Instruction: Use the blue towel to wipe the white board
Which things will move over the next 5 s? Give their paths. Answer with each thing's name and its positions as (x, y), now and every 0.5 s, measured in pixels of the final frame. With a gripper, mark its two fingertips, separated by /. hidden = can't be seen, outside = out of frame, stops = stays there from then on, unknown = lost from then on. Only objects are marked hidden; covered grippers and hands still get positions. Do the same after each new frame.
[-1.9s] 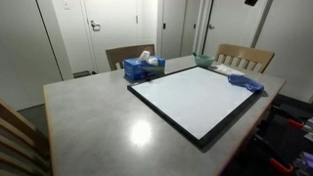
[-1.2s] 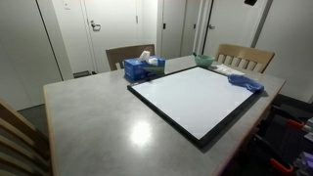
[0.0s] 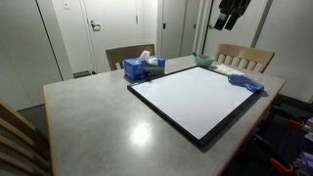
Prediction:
gripper: (226, 28)/(218, 28) (227, 40)/(219, 40) (229, 42)/(220, 43) (232, 52)/(222, 54) (240, 69)/(230, 72) (244, 74)/(235, 75) (248, 76)/(243, 81) (265, 81)/(264, 87) (260, 78)/(258, 85) (253, 75)/(250, 82) (249, 78)/(245, 84)

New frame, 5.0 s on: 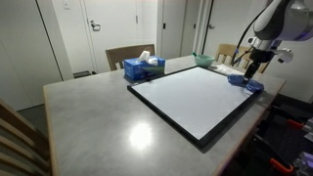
blue towel: (245, 83) (245, 83) (245, 83) (245, 83) (243, 82) (244, 82) (245, 83) (243, 83) (242, 84) (236, 86) (230, 89)
gripper: (249, 78)/(245, 84) (253, 78)/(251, 84) (251, 80)/(251, 86) (251, 85)/(251, 88) (248, 85)/(248, 86) (251, 86)/(251, 86) (251, 86)/(251, 87) (247, 88)/(247, 89) (249, 87)/(249, 88) (242, 89)/(242, 90) (237, 92)/(237, 93)

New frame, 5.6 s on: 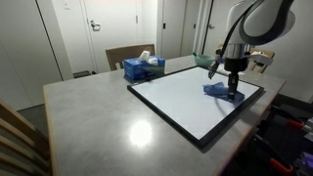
blue towel: (223, 92) (218, 95) (214, 98) (208, 102) (202, 106) (199, 108) (192, 113) (185, 116) (182, 112) (176, 106) (172, 105)
gripper: (230, 98)/(230, 99) (225, 100)/(225, 101) (224, 100)/(224, 101) (216, 106)/(216, 107) (210, 111)/(210, 112) (210, 111)/(210, 112) (200, 121)/(200, 123) (193, 124)/(192, 126) (190, 119)/(190, 120) (182, 110)/(182, 111) (175, 111)/(174, 112)

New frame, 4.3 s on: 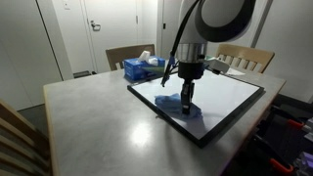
blue towel: (178, 106) (173, 105) (169, 105) (169, 103) (172, 101) (176, 98) (181, 94) (185, 91) (191, 87) (195, 85) (198, 84)
gripper: (186, 111)/(186, 113) (176, 110)/(176, 112) (175, 111)/(174, 112) (176, 109)/(176, 111) (183, 104)/(183, 106) (184, 103)/(185, 104) (186, 101)/(186, 102) (191, 96)/(190, 97) (199, 92)/(198, 93) (202, 90)/(202, 91) (204, 89)/(203, 90)

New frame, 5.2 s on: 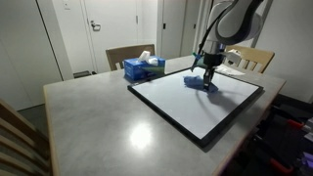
blue towel: (200, 84) (207, 81) (211, 80) (215, 78) (218, 76) (218, 74) (216, 72) (212, 71) (207, 70) (201, 70) (194, 72)
gripper: (206, 88)/(206, 89) (214, 85)/(214, 86) (218, 84)/(218, 85) (221, 82)/(221, 83) (226, 79)/(226, 80) (226, 77)/(226, 77) (221, 74)/(221, 75) (215, 73)/(215, 74) (215, 73)/(215, 74) (205, 72)/(204, 73) (199, 75)/(199, 75)

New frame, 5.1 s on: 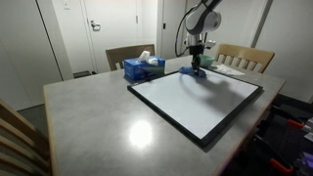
blue towel: (193, 72) (186, 73) (181, 73) (178, 75) (168, 78) (160, 79) (155, 82) (147, 87) (144, 88) stops
gripper: (197, 75)/(197, 75) (190, 76)/(190, 76) (187, 75)/(187, 76) (184, 78)/(183, 78) (174, 82)/(173, 82) (164, 81)/(164, 82) (163, 84)/(163, 85) (153, 91)/(152, 92) (147, 91)/(146, 92) stops

